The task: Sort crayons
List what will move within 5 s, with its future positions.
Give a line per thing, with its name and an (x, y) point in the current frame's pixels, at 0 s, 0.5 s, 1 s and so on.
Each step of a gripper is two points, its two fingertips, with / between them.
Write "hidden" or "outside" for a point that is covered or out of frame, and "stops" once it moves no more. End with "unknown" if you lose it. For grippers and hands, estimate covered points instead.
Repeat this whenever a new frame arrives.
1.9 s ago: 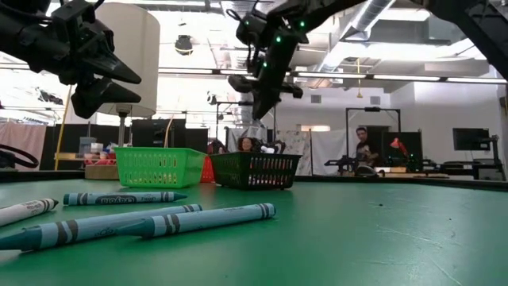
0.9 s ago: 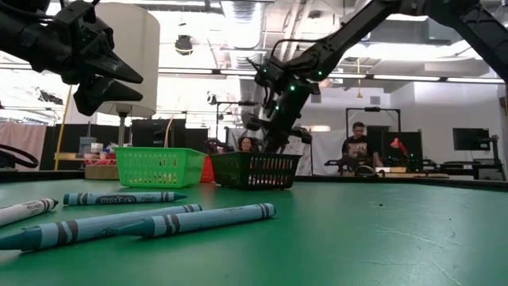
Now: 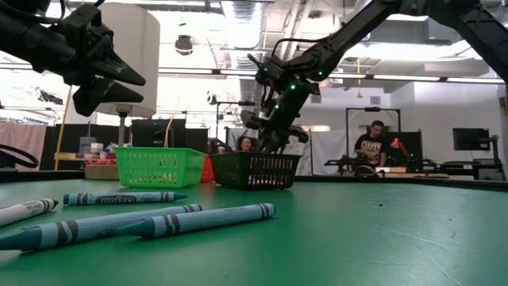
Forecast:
robot's left gripper: (144, 97)/(147, 82) (144, 98)/(146, 83) (144, 98)/(147, 83) (144, 98)/(148, 83) (144, 98)/(148, 83) (143, 98)/(146, 82) (147, 83)/(146, 65) (145, 74)/(141, 55) (145, 75)/(141, 56) (146, 72)/(142, 52) (149, 62)/(144, 42)
robot's right gripper: (257, 153)/(263, 155) (246, 145)/(251, 147) (237, 138)/(242, 141) (224, 127)/(228, 130) (218, 125)/(222, 128) (195, 91)/(198, 97) outside (194, 8)/(195, 28) (182, 41)/(182, 50) (148, 39)/(148, 49) (146, 136)/(138, 136)

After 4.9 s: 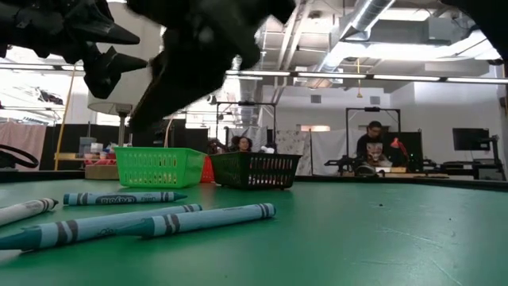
teal crayon: (125, 198) (125, 198) (125, 198) (121, 198) (121, 196) (173, 151) (217, 118) (245, 115) hidden hidden hidden
robot's left gripper: (149, 63)/(144, 42) (149, 64)/(144, 44) (149, 66)/(144, 45) (148, 67)/(144, 47) (148, 69)/(143, 49) (148, 69)/(143, 49) (148, 70)/(144, 50) (148, 80)/(146, 61) (147, 82)/(146, 63) (142, 94)/(142, 76) (140, 97)/(140, 80)
robot's right gripper: (141, 116)/(136, 120) (134, 173)/(127, 170) (141, 193)/(133, 187) (153, 225)/(150, 219) (149, 208)/(149, 208) (165, 139)/(165, 140) (230, 110)/(230, 110) (248, 116)/(249, 116) (253, 122)/(254, 122) (262, 147)/(262, 147) (261, 149)/(262, 149)

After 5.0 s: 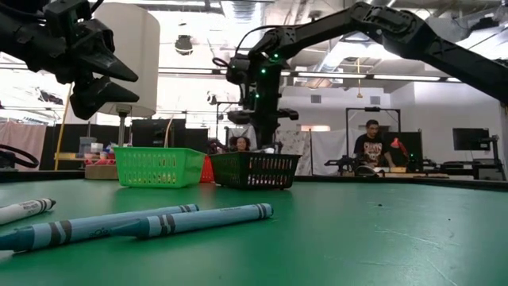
robot's right gripper: (261, 149)/(262, 149) (264, 156)/(265, 156) (259, 167)/(259, 167) (263, 170)/(269, 169) (263, 116)/(269, 117) outside/(260, 7) outside (301, 78)/(277, 90) (266, 135)/(242, 133) (256, 187)/(230, 178) (249, 205)/(230, 195)

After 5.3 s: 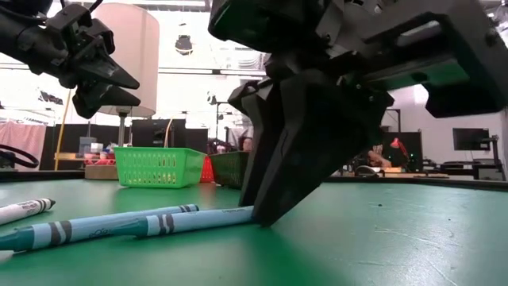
teal crayon: (194, 221) (210, 214) (248, 215) (241, 99) (260, 86) (276, 85) (275, 132) hidden hidden hidden hidden
teal crayon: (92, 227) (92, 210) (86, 208) stops
robot's right gripper: (263, 213)/(247, 205) (282, 219)/(281, 218) (301, 208)/(300, 208) (280, 99)/(280, 99) (276, 50)/(276, 50) (278, 85)/(278, 85) (272, 132)/(272, 132) (272, 152)/(272, 152) (271, 152)/(274, 152) (269, 139)/(273, 139) (294, 56)/(296, 59)

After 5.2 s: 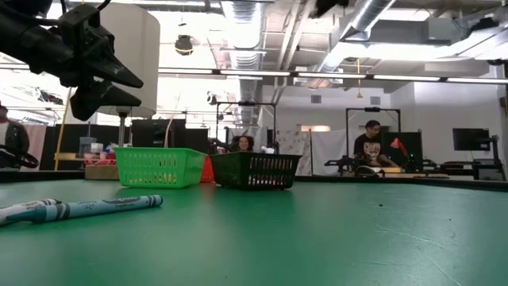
robot's left gripper: (142, 101)/(145, 85) (144, 98)/(146, 81) (147, 84)/(147, 66) (147, 81)/(146, 62) (148, 80)/(146, 61) (147, 81)/(143, 59) stops
robot's right gripper: (312, 17)/(313, 21) outside/(351, 2) (314, 29)/(313, 35) (270, 46)/(269, 54) (208, 1)/(207, 12) (170, 58)/(168, 65) (153, 56)/(151, 62) (158, 54)/(152, 66) (148, 51)/(148, 65) (152, 58)/(152, 71) (151, 75)/(149, 83)

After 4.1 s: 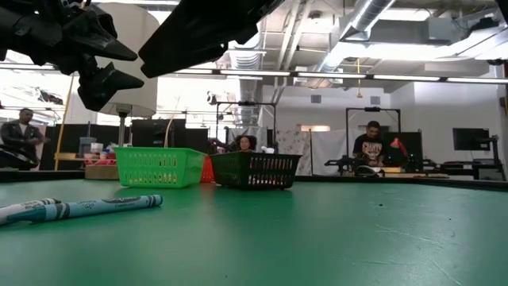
robot's left gripper: (145, 83)/(141, 59) (145, 84)/(141, 60) (145, 84)/(141, 61) (145, 84)/(141, 60) (145, 84)/(141, 60) (145, 84)/(141, 60) (145, 88)/(142, 66) (144, 94)/(143, 73) (145, 91)/(143, 71) (136, 81)/(131, 63) (134, 84)/(129, 66)
robot's right gripper: (148, 52)/(149, 66) (156, 70)/(155, 81) (147, 70)/(146, 79) (138, 60)/(139, 70) (136, 58)/(138, 70) (136, 57)/(139, 71) (136, 67)/(139, 80) (134, 67)/(138, 79) (133, 67)/(138, 79) (120, 100)/(127, 108) (110, 119)/(115, 128)

